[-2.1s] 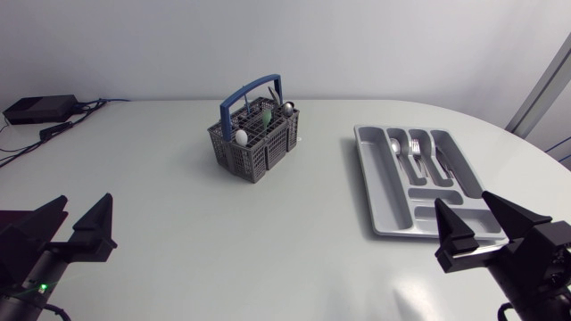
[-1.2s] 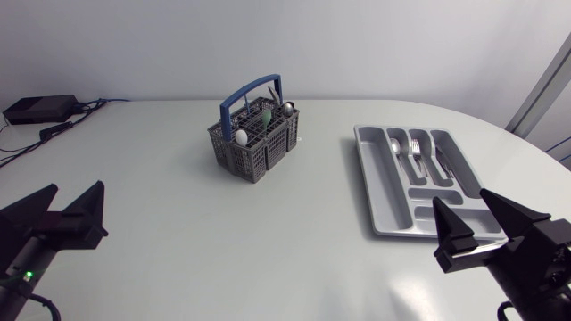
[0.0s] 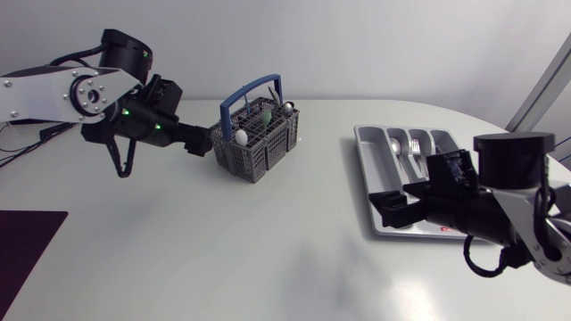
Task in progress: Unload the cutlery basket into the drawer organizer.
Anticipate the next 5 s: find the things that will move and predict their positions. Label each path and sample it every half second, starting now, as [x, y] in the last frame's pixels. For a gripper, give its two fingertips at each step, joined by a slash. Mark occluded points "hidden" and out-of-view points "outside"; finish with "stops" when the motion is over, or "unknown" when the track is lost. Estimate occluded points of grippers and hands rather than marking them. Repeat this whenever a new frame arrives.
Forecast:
gray cutlery basket with blue handle: [254, 136] [254, 136] [254, 136] [242, 163] [229, 202] [229, 202] [229, 202] [236, 197] [261, 190] stops
large metal spoon: [277, 109] [277, 109] [277, 109] [267, 134] [251, 180] [251, 180] [251, 180] [257, 176] [269, 178] stops
green plastic spoon: [265, 126] [265, 126] [265, 126] [253, 153] [236, 202] [236, 202] [236, 202] [241, 199] [256, 193] stops
robot's left gripper: [181, 144]/[213, 153] [216, 119]/[241, 129] [233, 118]/[238, 120] [215, 147]/[220, 150] [178, 182]/[191, 195] [116, 187]/[133, 208] [155, 218]/[157, 222] [183, 214]/[184, 215] [214, 187]/[214, 187] [207, 178]/[212, 183] [170, 163]/[183, 178]
robot's right gripper: [367, 198]/[404, 189] [345, 203]/[375, 192] [342, 210]/[370, 189] [341, 201]/[369, 181] [337, 207]/[366, 184] [326, 197]/[354, 177] [309, 175]/[325, 166] [290, 173]/[297, 170] [314, 185]/[321, 181] [323, 187]/[333, 182] [320, 176]/[351, 156]

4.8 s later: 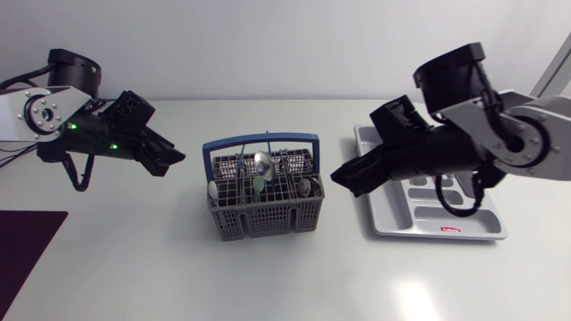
large metal spoon: [269, 179] [269, 179] [269, 179] [269, 179] [269, 179] [271, 176] [269, 169] [262, 154] [251, 137] [254, 138] [290, 169]
robot's left gripper: [176, 153]/[187, 164] [172, 164]/[186, 184] [214, 150]/[230, 166] [251, 181]/[268, 190] [259, 167]/[272, 171] [274, 172]/[276, 172] [274, 163]/[275, 163] [264, 136]/[265, 136] [248, 124]/[249, 124] [249, 130]/[250, 130] [296, 168]/[296, 169]
robot's right gripper: [329, 180]/[357, 166] [286, 178]/[319, 153] [286, 184]/[317, 162] [301, 185]/[332, 164] [308, 195]/[339, 174] [308, 201]/[338, 179] [306, 204]/[335, 181] [301, 207]/[330, 184] [291, 211]/[318, 184] [299, 199]/[323, 158] [329, 221]/[343, 170]

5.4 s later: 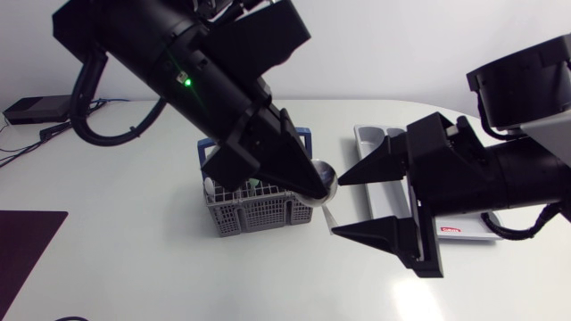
large metal spoon: [319, 193] [322, 193] [316, 220] [275, 307] [269, 305] [269, 305] [269, 305] [269, 305] [269, 305] [269, 305] hidden
robot's left gripper: [320, 205]/[321, 206] [326, 202]/[326, 204] [318, 183]/[322, 195] [295, 165]/[306, 195] [215, 195]/[222, 227] [179, 215]/[188, 245] [163, 225]/[172, 254] [161, 228]/[169, 257] [162, 232]/[170, 267] [168, 245]/[176, 287] [168, 251]/[176, 295]
robot's right gripper: [330, 237]/[336, 185] [327, 239]/[328, 220] [325, 234]/[325, 226] [335, 253]/[336, 245] outside/[309, 272] outside/[262, 282] outside/[249, 306] outside [257, 310]/[255, 304] outside/[249, 301] outside/[252, 310]

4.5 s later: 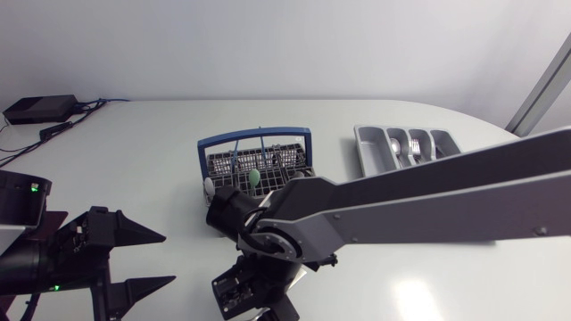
large metal spoon: [269, 305] hidden hidden [255, 313] [255, 313] hidden hidden hidden [245, 275] [232, 250] [219, 233]
robot's left gripper: [168, 245]/[176, 287] [168, 251]/[176, 295] [165, 250]/[173, 294] [164, 252]/[173, 297] [164, 255]/[172, 301] [164, 258]/[173, 304] [164, 258]/[173, 304] [164, 258]/[173, 304] [165, 257]/[174, 304] [168, 241]/[181, 285] [156, 225]/[174, 260]
robot's right gripper: outside/[249, 301] outside/[252, 310] outside/[249, 319] outside/[250, 317] [251, 319]/[248, 312] outside/[246, 307] outside/[252, 319] [249, 312]/[248, 311] [244, 279]/[244, 277] [232, 252]/[232, 251] [211, 234]/[211, 233]

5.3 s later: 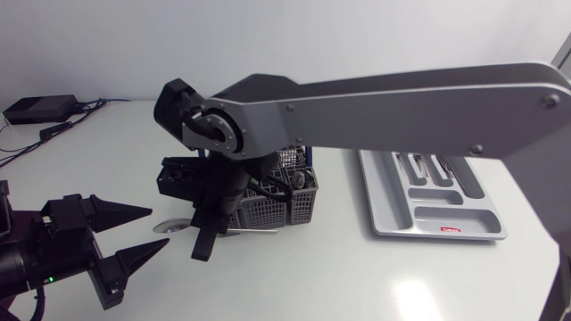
large metal spoon: [211, 229] [208, 225] [207, 214] [205, 203] [204, 192] [202, 187] hidden hidden [205, 198] [265, 163] [329, 142]
robot's left gripper: [155, 217]/[172, 248] [158, 208]/[171, 230] [162, 210]/[168, 219] [168, 207]/[169, 208] [161, 183]/[161, 183] [158, 175]/[159, 175] [160, 177]/[160, 177] [160, 176]/[160, 177] [157, 175]/[157, 176] [117, 111]/[134, 123] [137, 119]/[161, 136]
robot's right gripper: [207, 232]/[208, 231] [202, 229]/[203, 228] [200, 226]/[200, 225] [191, 217]/[196, 206] [191, 198]/[208, 157] [194, 197]/[207, 158] [193, 186]/[198, 167] [195, 187]/[198, 174] [195, 183]/[196, 181] [232, 181]/[232, 180] [364, 114]/[365, 113]

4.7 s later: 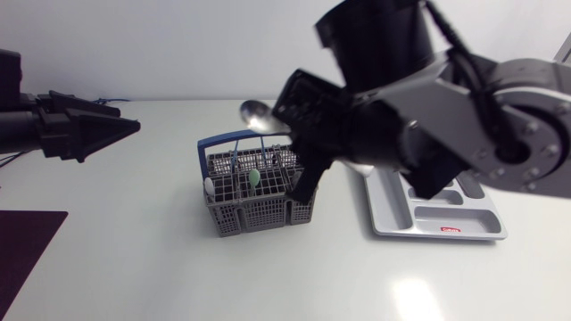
large metal spoon: [304, 139] [345, 144] [386, 149] [408, 156] [404, 160] stops
green plastic spoon: [253, 188] [253, 188] [253, 188] [253, 188] [253, 188] [253, 188] [253, 188] [253, 188] [253, 188] [252, 188] [250, 166]
robot's left gripper: [125, 120]/[145, 135] [148, 125]/[174, 144] [161, 133]/[188, 155] [161, 139]/[188, 161] [157, 136]/[184, 159] [154, 141]/[182, 167] [168, 162]/[192, 196] [174, 171]/[196, 206] [179, 170]/[201, 204] stops
robot's right gripper: [292, 136]/[293, 134] [397, 109]/[398, 108] [402, 136]/[402, 136] [403, 155]/[404, 155] [399, 160]/[403, 160] [382, 117]/[411, 116] [295, 159]/[323, 144] [257, 187]/[281, 172] [240, 183]/[257, 173] [247, 182]/[250, 181] [248, 172]/[249, 172]

